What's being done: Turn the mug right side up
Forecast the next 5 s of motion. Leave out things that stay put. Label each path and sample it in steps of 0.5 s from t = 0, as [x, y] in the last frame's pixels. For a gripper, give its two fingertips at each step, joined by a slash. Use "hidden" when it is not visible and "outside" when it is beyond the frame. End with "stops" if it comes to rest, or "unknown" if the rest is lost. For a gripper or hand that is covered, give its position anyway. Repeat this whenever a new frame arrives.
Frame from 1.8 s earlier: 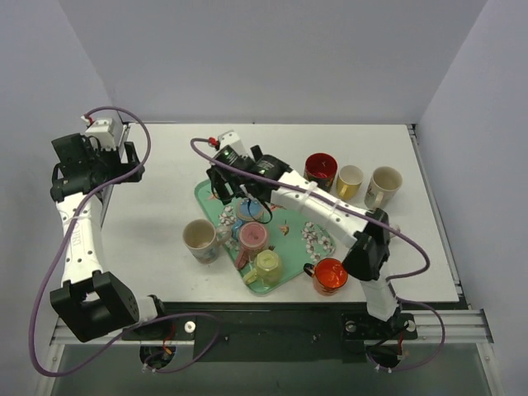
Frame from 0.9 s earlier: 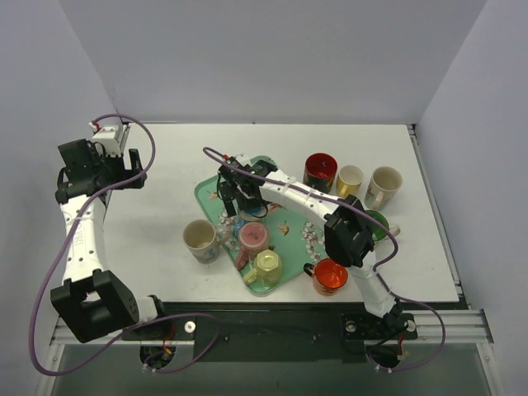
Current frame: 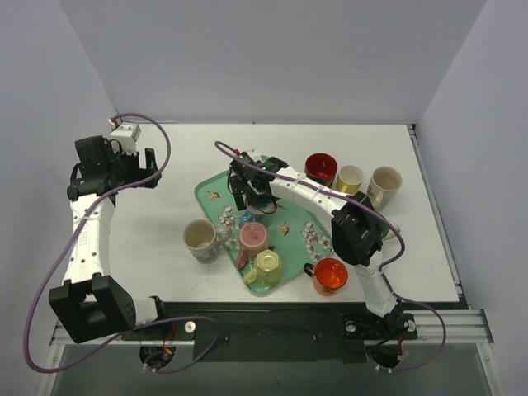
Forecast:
blue mug with orange interior: [257, 207] [263, 189] [264, 164] [251, 160] [247, 162] [244, 164] [247, 169] [249, 194] [251, 191] [250, 187] [249, 173]
robot's left gripper: [134, 172]/[161, 175] [165, 170]/[187, 170] [205, 177]/[211, 159] [228, 176]/[228, 154] [231, 172]/[229, 154] [230, 164]/[229, 159] [234, 180]/[235, 176] [233, 200]/[235, 195] [232, 194]/[235, 189] [232, 191]/[234, 188] [234, 173]/[238, 171]
robot's right gripper: [246, 206]/[268, 199] [251, 181]/[275, 178] [255, 151]/[282, 150] [243, 151]/[271, 148] [233, 146]/[261, 144] [230, 146]/[259, 145] [239, 164]/[263, 166] [238, 183]/[261, 186] [238, 180]/[262, 184] [238, 192]/[264, 194] [250, 190]/[278, 190]

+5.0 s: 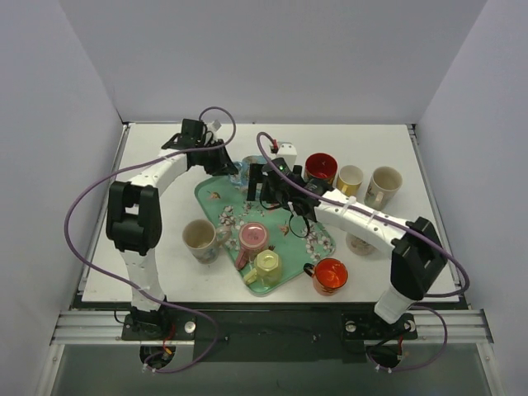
blue mug with orange interior: [249, 173] [232, 177] [219, 170] [225, 187] [224, 190] [233, 190] [244, 184] [244, 183] [235, 181] [236, 192] [223, 181]
robot's left gripper: [234, 173]/[238, 171] [215, 166]/[220, 168] [202, 153]/[206, 156] [212, 168]/[215, 173] [214, 170]/[216, 175] [213, 165]/[219, 175] [218, 146]/[235, 163] [201, 151]/[217, 167] [215, 166]/[222, 194] [220, 175]/[221, 190] [218, 185]/[220, 192]
robot's right gripper: [250, 190]/[278, 190] [266, 190]/[295, 189] [244, 175]/[265, 159] [246, 162]/[265, 158] [221, 184]/[236, 185] [236, 186]/[238, 186] [257, 180]/[258, 179] [253, 178]/[255, 178] [239, 172]/[240, 172] [239, 183]/[240, 182] [230, 179]/[248, 164]

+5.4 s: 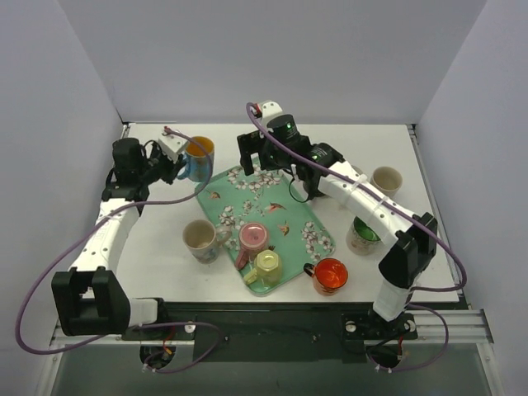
blue mug with orange interior: [197, 159] [166, 185] [160, 194] stops
pale yellow-green faceted mug: [266, 268] [266, 268] [266, 268] [266, 268] [266, 268] [267, 267] [268, 265] [272, 252] [285, 177] [244, 140] [220, 119]
robot's left gripper: [180, 158]/[185, 162] [145, 192]/[151, 194] [140, 196]/[161, 204] [132, 180]/[156, 189] [142, 189]/[166, 197] [143, 190]/[167, 198] [145, 193]/[168, 201] [157, 188]/[177, 198] [180, 168]/[190, 166] [193, 154]/[188, 134] [192, 149]/[184, 127]
robot's right gripper: [241, 162]/[267, 151] [258, 173]/[286, 165] [262, 191]/[293, 183] [274, 189]/[306, 193] [252, 255]/[283, 251] [254, 266]/[280, 264] [256, 264]/[279, 264] [263, 257]/[287, 252] [278, 178]/[308, 174] [232, 138]/[264, 138] [204, 117]/[238, 119]

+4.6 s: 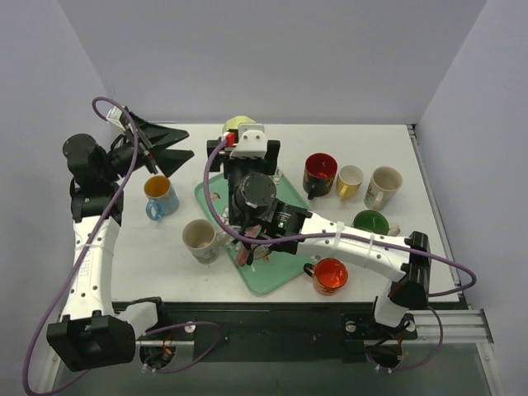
pale yellow-green faceted mug: [238, 136] [217, 116] [204, 121] [213, 133] [222, 163] [224, 168] [225, 173] [220, 178] [211, 184] [193, 193] [174, 217]
robot's left gripper: [193, 152]/[187, 132] [191, 147]/[182, 125] [186, 135]/[184, 131] [197, 148]/[196, 143] [209, 169]/[209, 166] [212, 180]/[212, 176] [209, 177]/[211, 175] [209, 173]/[212, 173] [193, 172]/[196, 173] [171, 180]/[174, 182] [155, 200]/[158, 202]
robot's right gripper: [225, 136]/[257, 136] [203, 117]/[236, 119] [187, 121]/[220, 121] [200, 137]/[229, 137] [212, 160]/[238, 160] [215, 172]/[241, 173] [214, 177]/[238, 178] [218, 184]/[243, 182] [230, 192]/[258, 189] [223, 168]/[252, 164] [194, 184]/[220, 180]

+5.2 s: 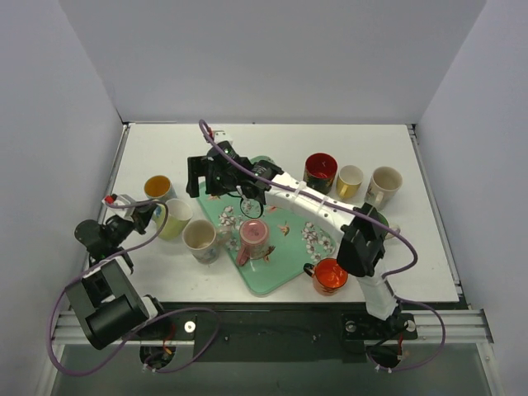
pale yellow-green faceted mug: [173, 219] [181, 214] [189, 210] [187, 211] [184, 216] stops
pink patterned mug: [253, 240] [253, 240] [253, 240] [253, 240] [253, 240] [253, 240] [253, 240] hidden hidden [287, 216] [283, 212]
robot's left gripper: [155, 201]/[158, 203] [161, 195]/[164, 198] [148, 181]/[161, 189] [126, 175]/[149, 184] [127, 182]/[149, 187] [130, 183]/[152, 187] [149, 186]/[170, 192] [151, 188]/[172, 195] [152, 190]/[173, 197] [154, 191]/[174, 199] [163, 191]/[182, 199]
robot's right gripper: [188, 189]/[213, 185] [180, 200]/[191, 199] [198, 202]/[198, 202] [198, 202]/[198, 202] [183, 215]/[207, 200] [235, 177]/[268, 173] [236, 232]/[266, 226] [245, 243]/[269, 242] [265, 232]/[288, 232] [277, 229]/[290, 230] [285, 230]/[288, 230]

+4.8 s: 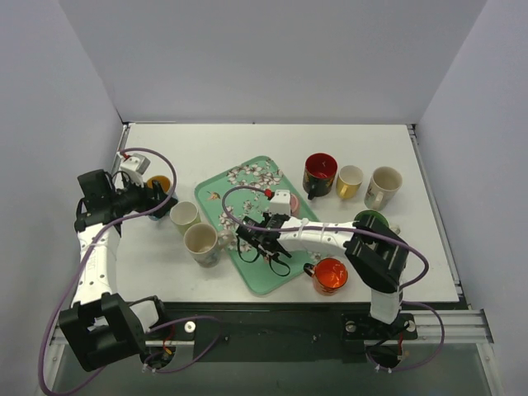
pink patterned mug: [284, 213] [277, 199] [262, 161] [243, 154] [232, 153] [165, 136] [131, 214] [125, 235] [124, 232] [117, 230] [116, 230]
robot's left gripper: [158, 193]/[178, 200] [179, 175]/[194, 183] [228, 167]/[227, 167] [235, 167]/[229, 162] [224, 156]/[223, 155] [173, 137]/[177, 138] [117, 237]/[121, 238] [130, 237]/[135, 239] [115, 197]/[137, 201] [185, 183]/[209, 191] [168, 194]/[195, 195]
robot's right gripper: [284, 228]/[286, 228] [285, 216]/[287, 216] [263, 182]/[266, 181] [243, 176]/[245, 176] [229, 176]/[247, 174] [249, 198]/[274, 194] [270, 205]/[296, 201] [290, 201]/[316, 200] [338, 194]/[363, 201] [387, 213]/[417, 229] [383, 218]/[412, 233]

